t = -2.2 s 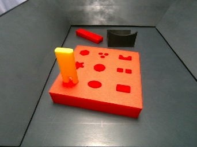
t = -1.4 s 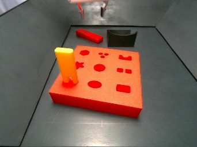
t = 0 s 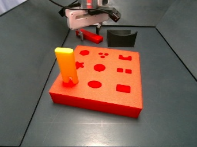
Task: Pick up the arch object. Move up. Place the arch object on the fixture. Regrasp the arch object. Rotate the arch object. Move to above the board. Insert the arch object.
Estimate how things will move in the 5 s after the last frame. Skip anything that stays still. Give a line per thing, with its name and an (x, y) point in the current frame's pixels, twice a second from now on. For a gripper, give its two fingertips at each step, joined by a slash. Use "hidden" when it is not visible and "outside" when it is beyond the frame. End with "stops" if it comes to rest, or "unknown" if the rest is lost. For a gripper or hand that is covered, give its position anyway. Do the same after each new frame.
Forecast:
red arch block: (89, 36) (90, 36) (89, 36) (90, 35) (90, 26) (90, 19) (90, 8) (90, 1) (92, 0) (97, 0) (107, 0)
gripper: (98, 35)/(84, 40) (93, 37)/(87, 39) (93, 37)/(86, 39) (94, 36)/(88, 38) (93, 28)/(87, 30) (94, 20)/(87, 22) (94, 10)/(86, 12) outside/(86, 1) outside outside outside

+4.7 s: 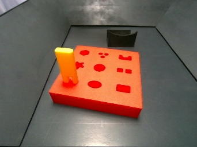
red arch block: (100, 0) (111, 0) (121, 0) (125, 1) (124, 6) (124, 17) (124, 28) (123, 31) (123, 32) stops
gripper: outside (118, 1)/(109, 2) (125, 3)/(115, 4) (131, 4)/(121, 4) (129, 9)/(120, 10) (128, 25)/(119, 25) (127, 34)/(119, 33) (133, 33)/(114, 33) (136, 21)/(116, 21) (140, 7)/(119, 7) outside

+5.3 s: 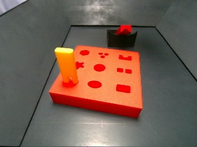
red arch block: (123, 33) (123, 33) (123, 33) (123, 33) (123, 33) (123, 33) (123, 33) (123, 33) (120, 26) (115, 13) (105, 2)
gripper: outside outside outside outside outside outside (139, 6)/(117, 6) (136, 23)/(116, 24) (128, 31)/(120, 31) (121, 16)/(112, 16) outside

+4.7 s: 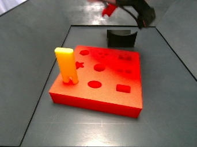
red arch block: (112, 6) (100, 0) (93, 0) (92, 0) (91, 0) (88, 2) stops
gripper: (116, 8)/(107, 8) outside outside outside outside outside outside outside outside outside outside

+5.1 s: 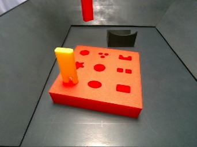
red arch block: (87, 2) (87, 2) (86, 2) (86, 14) (86, 24) (87, 28) stops
gripper: outside outside outside (82, 5)/(91, 5) (83, 19)/(92, 19) (83, 21)/(92, 21) (79, 21)/(96, 21) (77, 10)/(98, 10) (75, 2)/(97, 1) (76, 3)/(96, 1) (78, 4)/(93, 0)

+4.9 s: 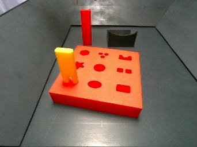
red arch block: (87, 28) (87, 28) (87, 28) (87, 28) (87, 28) (87, 28) (87, 28) (87, 28) (87, 27) (87, 26) (90, 14)
gripper: (78, 4)/(94, 0) (81, 5)/outside (84, 5)/outside (88, 5)/outside (92, 4)/(81, 0) (95, 4)/(78, 1) (96, 3)/(76, 1) (97, 3)/(75, 2) (96, 16)/(76, 16) (92, 20)/(83, 20) (95, 3)/(86, 4)

